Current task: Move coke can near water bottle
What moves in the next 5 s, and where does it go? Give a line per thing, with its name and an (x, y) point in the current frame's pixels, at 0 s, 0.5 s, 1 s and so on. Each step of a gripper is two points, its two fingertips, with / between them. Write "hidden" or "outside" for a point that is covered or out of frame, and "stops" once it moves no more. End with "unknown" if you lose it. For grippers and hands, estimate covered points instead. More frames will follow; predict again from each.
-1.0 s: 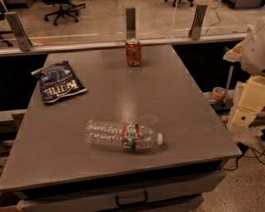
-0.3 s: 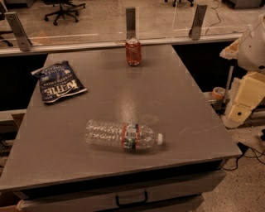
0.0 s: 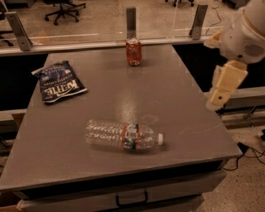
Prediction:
robot gripper: (210, 107)/(205, 43) (187, 86)/(188, 28) (173, 75)/(181, 18) (168, 74)/(180, 22) (152, 70)/(171, 31) (139, 65)/(161, 39) (130, 59)/(152, 41) (122, 57)/(141, 42) (121, 53)/(125, 44) (122, 50)/(126, 42) (122, 53)/(126, 44)

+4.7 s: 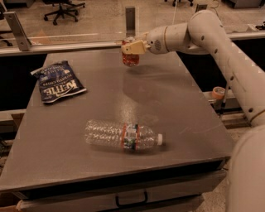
red coke can: (130, 52) (130, 57) (130, 63) (130, 73) (129, 88) (132, 93) (133, 95) (134, 99) (134, 106) (134, 110) (133, 109)
robot gripper: (123, 49)/(126, 41) (122, 55)/(126, 45) (122, 62)/(125, 50) (122, 72)/(126, 59) (123, 87)/(127, 73) (125, 94)/(129, 79) (125, 96)/(130, 80) (126, 100)/(131, 84) (128, 108)/(133, 87) (130, 115)/(139, 86) (145, 103)/(155, 69)

